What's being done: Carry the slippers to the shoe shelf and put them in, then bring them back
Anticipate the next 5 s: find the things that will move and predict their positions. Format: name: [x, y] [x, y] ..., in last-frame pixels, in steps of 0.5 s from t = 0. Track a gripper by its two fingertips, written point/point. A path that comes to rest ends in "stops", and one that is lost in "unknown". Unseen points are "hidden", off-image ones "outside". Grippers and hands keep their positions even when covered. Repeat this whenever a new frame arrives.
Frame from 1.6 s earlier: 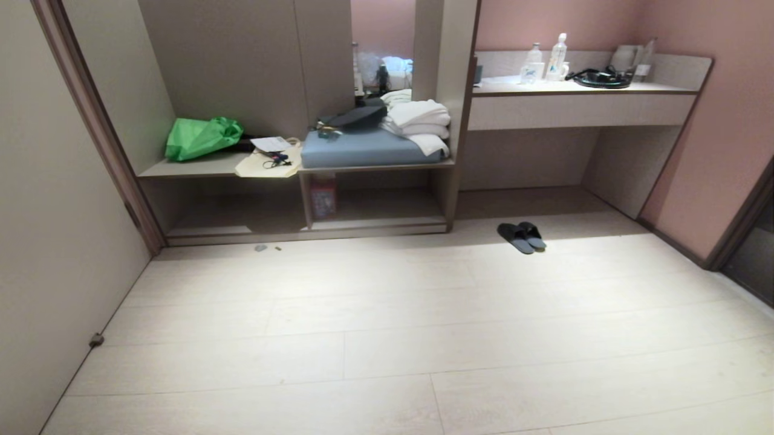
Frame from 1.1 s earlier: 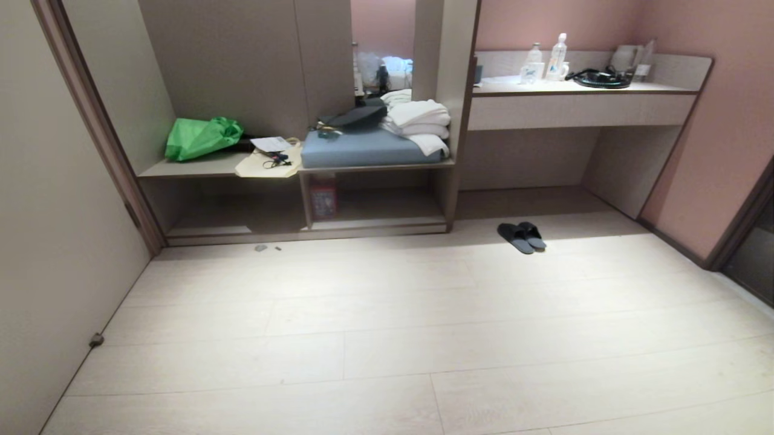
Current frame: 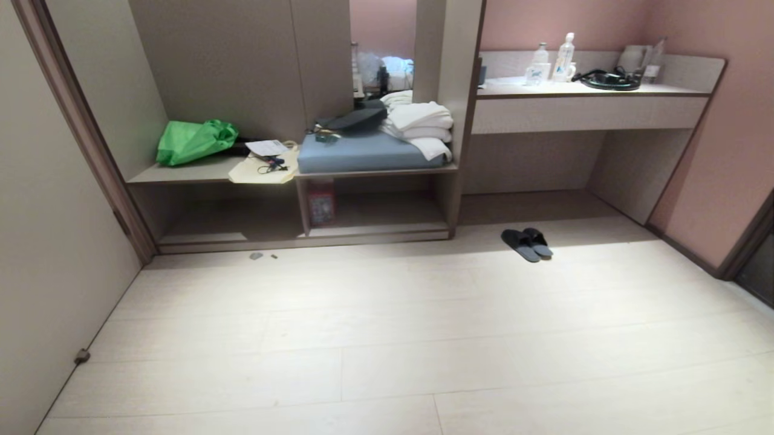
dark grey slipper: [520, 245] [528, 257] [535, 269] [544, 282] [554, 298] [566, 316] [579, 336] [595, 360] [608, 380] [617, 393] [615, 392]
dark grey slipper: [538, 243] [547, 255] [555, 266] [565, 280] [577, 294] [589, 311] [604, 331] [620, 353] [634, 373] [643, 385] [640, 384]

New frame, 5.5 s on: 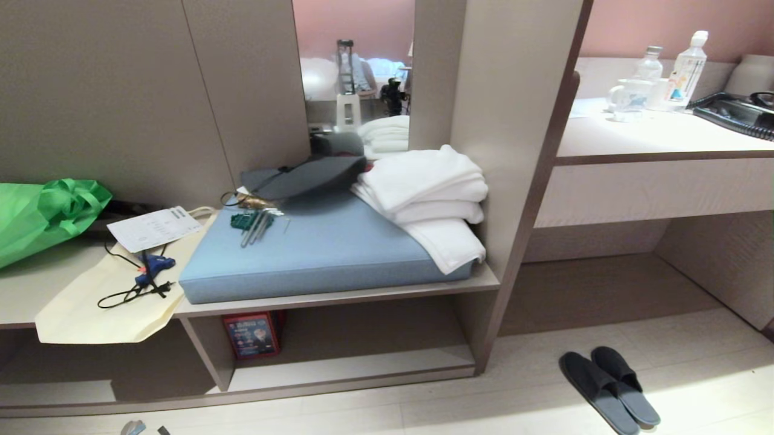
dark grey slipper: [599, 393] [570, 395] [541, 398] [511, 398] [486, 398] [469, 396] [456, 391] [456, 375] [457, 356] [459, 339] [461, 322]
dark grey slipper: [625, 387] [598, 389] [570, 391] [541, 393] [517, 393] [499, 392] [486, 386] [488, 369] [490, 350] [493, 333] [496, 316]

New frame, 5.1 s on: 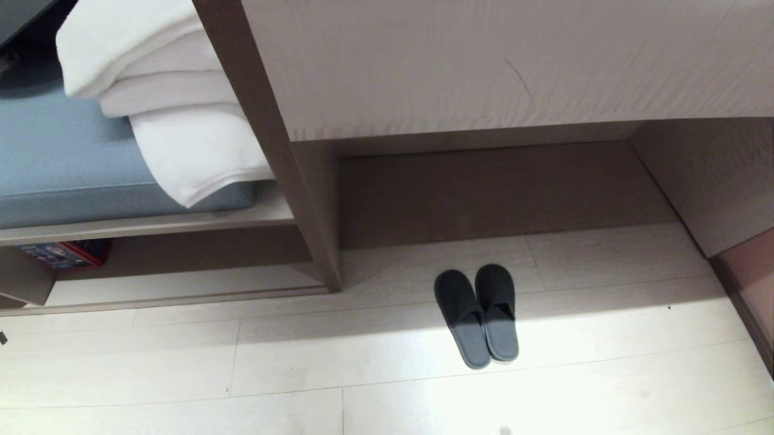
dark grey slipper: [462, 318] [466, 302] [470, 286] [476, 270] [483, 254] [492, 238] [505, 222] [515, 210] [519, 206] stops
dark grey slipper: [497, 312] [503, 296] [510, 280] [519, 264] [531, 248] [545, 232] [565, 215] [580, 202] [585, 198] stops
robot's right gripper: outside outside outside outside outside outside outside outside outside outside [627, 311]/[641, 308]

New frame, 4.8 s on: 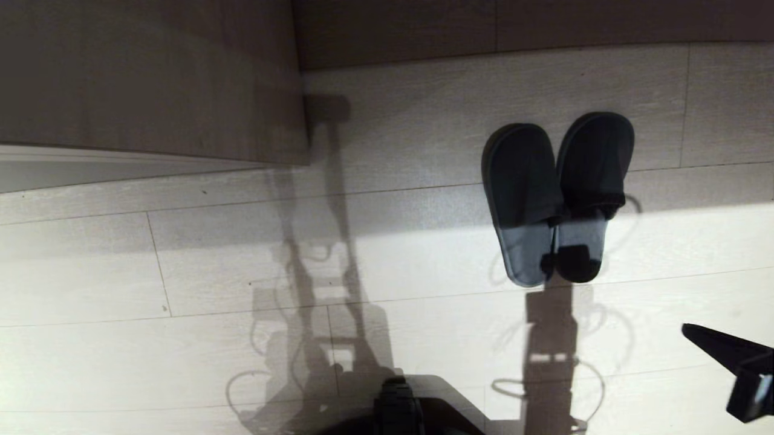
dark grey slipper: [521, 203] [521, 203] [521, 202] [521, 198] [519, 193] [519, 175] [522, 177] [541, 204] [561, 222] [585, 241] [674, 274]
dark grey slipper: [589, 196] [589, 196] [589, 195] [591, 189] [594, 183] [593, 166] [584, 170] [576, 195] [603, 209] [635, 224] [718, 248]
robot's right gripper: [688, 331]/[690, 330] [563, 273]/[594, 266] [542, 230]/[590, 217] [536, 206]/[592, 190] [532, 200]/[591, 185] [526, 170]/[586, 156] [523, 175]/[557, 165] [541, 194]/[543, 193] [563, 197]/[566, 196] [595, 223]/[598, 222] [682, 249]/[685, 248]

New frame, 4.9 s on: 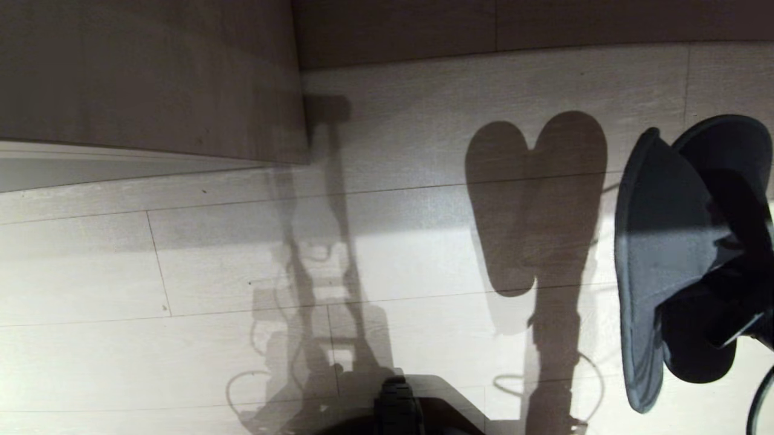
dark grey slipper: [658, 266] [767, 324] hidden hidden [762, 411] stops
robot's right gripper: [668, 244]/[671, 242] outside outside outside outside stops

